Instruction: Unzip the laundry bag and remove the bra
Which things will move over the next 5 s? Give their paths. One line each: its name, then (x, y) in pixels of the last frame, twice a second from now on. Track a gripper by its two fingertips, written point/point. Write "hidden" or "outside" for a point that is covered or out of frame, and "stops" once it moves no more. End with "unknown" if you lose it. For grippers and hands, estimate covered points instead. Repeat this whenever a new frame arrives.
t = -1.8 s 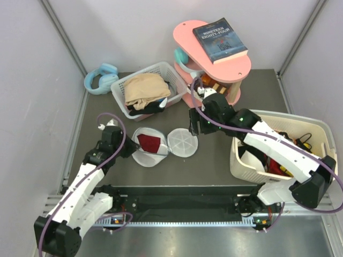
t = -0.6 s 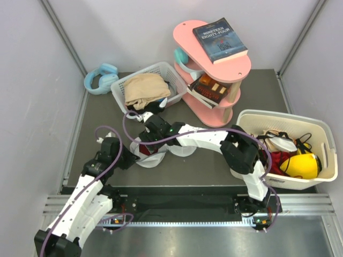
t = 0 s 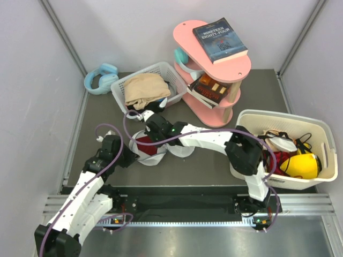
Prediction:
white mesh laundry bag: (160, 147) (155, 148) (159, 156) (157, 154) (156, 152) (157, 151) (158, 150) (158, 150) (158, 149) (157, 149) (155, 149)
dark red bra: (147, 146) (149, 148) (153, 153) (151, 152) (154, 144) (184, 112) (244, 55) (290, 90) (271, 139) stops
robot's left gripper: (138, 156)/(138, 156) (136, 154)/(136, 154) (143, 152)/(143, 152) (141, 153)/(141, 153) (139, 155)/(139, 155) (139, 156)/(139, 156) (139, 156)/(139, 156) (139, 155)/(139, 155) (139, 154)/(139, 154) (137, 152)/(137, 152) (134, 153)/(134, 153)
robot's right gripper: (154, 142)/(154, 142) (155, 146)/(157, 144) (153, 162)/(158, 156) (156, 150)/(156, 150) (155, 151)/(156, 151) (184, 111)/(184, 111) (252, 52)/(252, 51) (300, 88)/(301, 88) (286, 103)/(308, 119) (260, 93)/(281, 101) (187, 136)/(202, 132)

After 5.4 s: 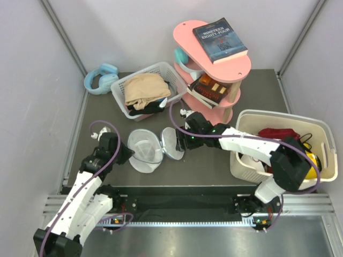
white mesh laundry bag: (154, 149) (154, 150) (154, 150) (154, 150) (164, 146) (164, 139) (157, 146) (155, 149) (154, 148) (153, 152) (153, 152)
robot's left gripper: (133, 152)/(133, 152) (131, 155)/(131, 155) (131, 157)/(131, 157) (131, 158)/(131, 158) (137, 154)/(137, 154) (144, 152)/(144, 152) (144, 158)/(144, 158) (144, 159)/(144, 159) (143, 158)/(143, 158) (143, 159)/(143, 159) (127, 161)/(139, 148)
robot's right gripper: (177, 149)/(187, 145) (178, 149)/(187, 146) (186, 144)/(192, 143) (185, 140)/(185, 140) (201, 130)/(201, 130) (190, 112)/(190, 112) (166, 128)/(166, 128) (141, 151)/(151, 143) (161, 134)/(174, 129) (147, 157)/(158, 150) (150, 153)/(162, 145)

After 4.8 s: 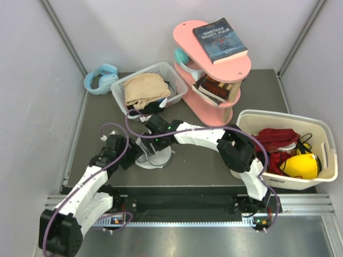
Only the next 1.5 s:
robot's left gripper: (135, 161)/(145, 152) (115, 158)/(127, 144) (110, 152)/(125, 139) (102, 139)/(119, 128)
robot's right gripper: (150, 154)/(161, 147) (149, 154)/(162, 146) (184, 125)/(200, 120) (201, 122)/(218, 118)

